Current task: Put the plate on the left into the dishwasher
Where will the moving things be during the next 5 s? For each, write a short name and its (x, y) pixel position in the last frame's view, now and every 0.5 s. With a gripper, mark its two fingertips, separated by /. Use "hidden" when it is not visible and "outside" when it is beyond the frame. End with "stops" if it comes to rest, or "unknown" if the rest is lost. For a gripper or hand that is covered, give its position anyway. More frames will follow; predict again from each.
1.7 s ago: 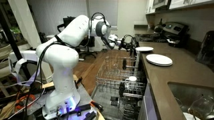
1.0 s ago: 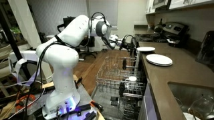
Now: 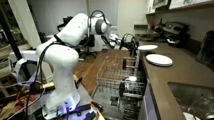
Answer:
white plate: (148, 48) (148, 48) (148, 48) (148, 48) (148, 46) (144, 43) (140, 40) (136, 40) (134, 43) (134, 44) (133, 45)
gripper: (138, 48)/(138, 49) (138, 48)/(138, 49) (138, 48)/(138, 49) (138, 48)/(138, 49) (138, 48)/(138, 48) (135, 45)/(135, 45) (130, 42)/(130, 42) (127, 41)/(126, 41) (126, 43)/(126, 43) (125, 44)/(125, 44) (124, 44)/(124, 44)

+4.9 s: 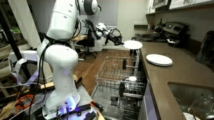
white plate: (133, 45) (132, 45) (131, 46) (131, 46) (131, 46) (130, 48) (129, 50) (128, 52) (126, 55) stops
gripper: (124, 44)/(124, 45) (123, 44)/(123, 45) (123, 46)/(123, 46) (123, 46)/(123, 46) (123, 46)/(123, 46) (123, 46)/(123, 47) (120, 49)/(120, 49) (118, 50)/(118, 50) (119, 53)/(119, 53) stops

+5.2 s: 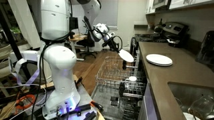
white plate: (126, 56) (126, 57) (126, 58) (126, 59) (126, 59) (126, 60) (125, 61) stops
gripper: (119, 53)/(119, 53) (119, 54)/(119, 54) (120, 55)/(119, 55) (119, 56)/(119, 56) (119, 56)/(119, 56) (119, 56)/(119, 56) (119, 57)/(119, 58) (120, 59)/(120, 59) stops

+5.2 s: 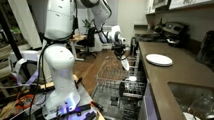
white plate: (125, 63) (124, 63) (123, 63) (123, 64) (124, 64) (125, 64) (125, 64) (125, 64) (125, 65) (125, 66) (125, 67)
gripper: (121, 59)/(121, 59) (121, 59)/(121, 59) (121, 59)/(121, 59) (121, 59)/(121, 59) (122, 59)/(122, 59) (124, 58)/(123, 58) (124, 59)/(123, 58) (124, 59)/(123, 58) (123, 59)/(123, 59) (124, 60)/(123, 60) (124, 62)/(124, 62)

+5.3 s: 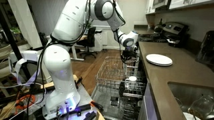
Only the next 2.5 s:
gripper: (124, 63)/(124, 62) (125, 63)/(124, 63) (125, 64)/(124, 64) (125, 64)/(124, 64) (126, 63)/(122, 62) (128, 62)/(122, 60)

